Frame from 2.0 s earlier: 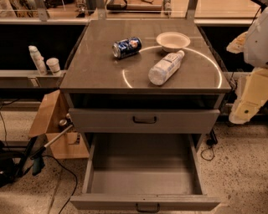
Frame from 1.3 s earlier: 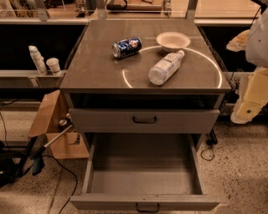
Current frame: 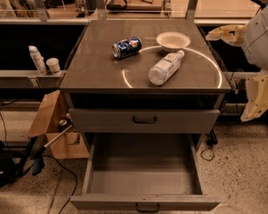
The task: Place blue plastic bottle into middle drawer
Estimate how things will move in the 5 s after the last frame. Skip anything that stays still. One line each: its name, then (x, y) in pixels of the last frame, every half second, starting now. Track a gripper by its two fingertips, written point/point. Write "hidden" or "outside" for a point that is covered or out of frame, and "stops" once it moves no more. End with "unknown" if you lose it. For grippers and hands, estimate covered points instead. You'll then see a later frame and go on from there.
robot gripper: (206, 38)/(242, 120) (206, 38)/(242, 120) (199, 33)/(237, 111) (187, 26)/(228, 98) (173, 23)/(220, 85) (168, 18)/(214, 77) (169, 15)/(213, 75) (169, 13)/(213, 69) (172, 12)/(213, 66) (170, 12)/(209, 65) (167, 17)/(204, 66)

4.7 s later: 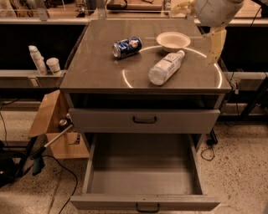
robot gripper: (170, 13)/(208, 66) (165, 18)/(202, 67) (162, 20)/(198, 67) (158, 22)/(194, 68) (155, 26)/(190, 69) (154, 33)/(186, 73) (152, 33)/(185, 74) (150, 37)/(181, 76) (149, 41)/(180, 79) (147, 46)/(177, 79) (149, 52)/(171, 79)

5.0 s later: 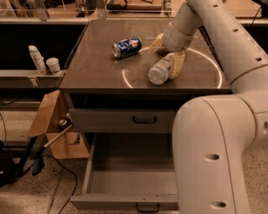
clear plastic bottle with blue-white label: (166, 68) (165, 67) (164, 66) (166, 65) (174, 64) (181, 64) (183, 66) (182, 70) (179, 77) (175, 84) (173, 92)
robot gripper: (149, 52)/(171, 79) (150, 54)/(169, 77) (151, 56)/(167, 75) (155, 58)/(168, 74) (162, 57)/(176, 74) (170, 57)/(183, 75) (171, 58)/(186, 77) (170, 62)/(185, 82) (166, 69)/(181, 90) (162, 75)/(176, 98) (160, 83)/(174, 106)

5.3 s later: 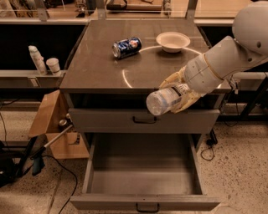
clear plastic bottle with blue-white label: (172, 97) (170, 102) (171, 112) (170, 117) (170, 123) (169, 127) (170, 130) (170, 132) (170, 135) (169, 140) (167, 144)
robot gripper: (160, 87)/(173, 112) (158, 92)/(171, 117) (159, 100)/(172, 126) (160, 106)/(171, 131) (160, 111)/(171, 136) (161, 116)/(170, 141) (162, 119)/(170, 144) (163, 120)/(170, 145) (163, 124)/(169, 149) (163, 128)/(168, 153) (162, 133)/(167, 158)

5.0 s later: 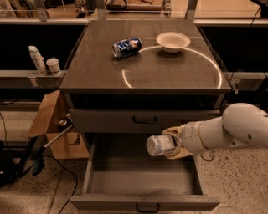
clear plastic bottle with blue-white label: (167, 144) (166, 148) (165, 152) (165, 155) (164, 159) (164, 163) (164, 166) (166, 169) (167, 171) stops
robot gripper: (162, 133)/(167, 158) (160, 137)/(165, 161) (160, 141)/(165, 164) (159, 145)/(164, 167) (159, 149)/(163, 171) (159, 153)/(163, 174) (160, 156)/(162, 177) (161, 158)/(163, 179) (162, 160)/(164, 181) stops

